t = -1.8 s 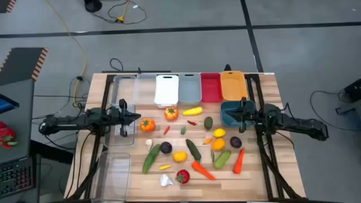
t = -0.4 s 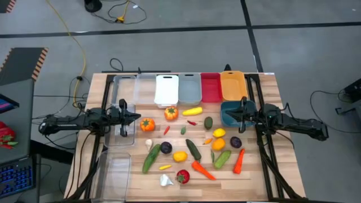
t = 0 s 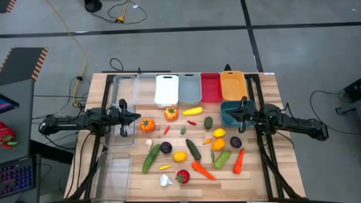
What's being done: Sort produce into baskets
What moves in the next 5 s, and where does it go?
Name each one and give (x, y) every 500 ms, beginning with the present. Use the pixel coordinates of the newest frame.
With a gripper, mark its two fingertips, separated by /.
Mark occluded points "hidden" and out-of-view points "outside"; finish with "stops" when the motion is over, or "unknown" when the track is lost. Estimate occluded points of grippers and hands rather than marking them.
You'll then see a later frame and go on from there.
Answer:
robot's right gripper: (225, 112)/(226, 111) (226, 113)/(226, 109) (225, 116)/(226, 106) (234, 113)/(233, 103) (228, 122)/(229, 111) (228, 138)/(235, 129) (231, 148)/(238, 137) (233, 148)/(240, 138) (234, 148)/(239, 139) (237, 145)/(241, 137) (233, 134)/(237, 126)

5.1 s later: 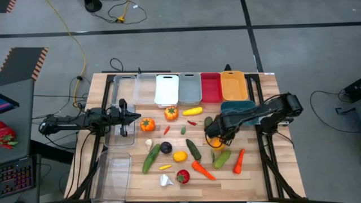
robot's left gripper: (141, 116)/(141, 116) (141, 116)/(141, 116) (141, 116)/(141, 116) (141, 116)/(141, 116) (141, 116)/(141, 116) (140, 112)/(140, 113) (137, 104)/(139, 113) (135, 100)/(137, 111) (139, 98)/(142, 110) (159, 114)/(157, 127) (167, 135)/(162, 146)
robot's right gripper: (232, 129)/(236, 121) (232, 114)/(237, 106) (233, 112)/(238, 103) (232, 113)/(239, 102) (228, 113)/(235, 102) (210, 112)/(217, 101) stops

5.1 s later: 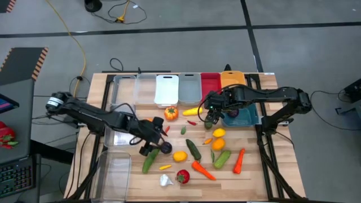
dark purple round cabbage: (166, 148) (166, 148) (166, 148) (167, 148) (168, 147) (177, 135) (192, 116) (198, 112) (197, 116) (197, 117) hidden
robot's left gripper: (168, 137)/(163, 148) (168, 143)/(163, 153) (169, 143)/(164, 153) (170, 144)/(166, 154) (170, 145)/(167, 152) (178, 131)/(174, 138) (192, 112)/(192, 120) (197, 108)/(197, 117) (198, 111)/(198, 120) (198, 112)/(198, 122) (194, 107)/(195, 119)
robot's right gripper: (210, 112)/(217, 101) (210, 112)/(217, 101) (210, 112)/(217, 101) (210, 112)/(217, 101) (212, 113)/(219, 102) (219, 107)/(225, 95) (218, 107)/(222, 94) (206, 121)/(205, 106) (200, 123)/(199, 109) (200, 122)/(199, 110) (204, 119)/(204, 108)

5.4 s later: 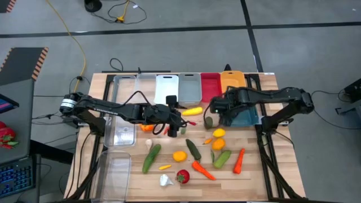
robot's left gripper: (187, 109)/(187, 121) (187, 109)/(187, 121) (187, 109)/(187, 121) (187, 109)/(186, 121) (171, 106)/(171, 117) (165, 105)/(165, 115) (165, 105)/(165, 115) (165, 105)/(165, 115) (165, 105)/(165, 116) (164, 106)/(164, 116) (159, 109)/(158, 119)
robot's right gripper: (224, 112)/(227, 101) (234, 115)/(238, 106) (233, 115)/(237, 105) (232, 116)/(238, 104) (221, 112)/(229, 102) (207, 115)/(217, 107) (203, 122)/(214, 115) (203, 123)/(214, 117) (203, 126)/(214, 120) (204, 126)/(212, 120) (204, 126)/(211, 120)

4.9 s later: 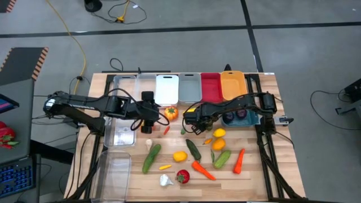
dark green avocado: (209, 124) (208, 114) (219, 94) (228, 83) (230, 82) (230, 81) (230, 83) (229, 88) (228, 93) (229, 93) hidden
robot's left gripper: (160, 107)/(160, 117) (155, 112)/(154, 122) (156, 114)/(155, 123) (159, 114)/(158, 124) (159, 114)/(158, 124) (158, 114)/(158, 124) (158, 114)/(158, 124) (158, 114)/(158, 124) (158, 117)/(158, 127) (154, 138)/(156, 146) (151, 150)/(154, 159)
robot's right gripper: (205, 126)/(212, 121) (204, 115)/(211, 108) (218, 96)/(224, 88) (226, 86)/(233, 79) (227, 85)/(234, 79) (227, 85)/(234, 78) (227, 84)/(234, 78) (228, 84)/(235, 77) (226, 86)/(235, 76) (220, 89)/(230, 79) (210, 115)/(218, 101)

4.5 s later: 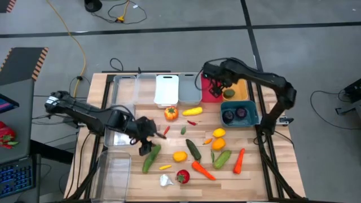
long green cucumber: (151, 158) (151, 158) (151, 158) (151, 158) (151, 158) (151, 158) (151, 158) (150, 158) (152, 159) (160, 159) (170, 157)
robot's left gripper: (154, 138)/(156, 146) (151, 150)/(154, 159) (151, 151)/(154, 159) (151, 151)/(155, 160) (151, 152)/(155, 160) (153, 153)/(156, 161) (151, 153)/(154, 162) (150, 154)/(153, 162) (151, 155)/(152, 161) (169, 151)/(170, 158) (181, 149)/(181, 157)
robot's right gripper: (220, 89)/(230, 79) (210, 115)/(218, 101) (203, 138)/(208, 122) (199, 146)/(204, 130) (196, 148)/(201, 132) (196, 148)/(200, 133) (196, 148)/(200, 133) (195, 149)/(200, 133) (195, 149)/(200, 133) (195, 153)/(196, 136) (191, 157)/(189, 139)

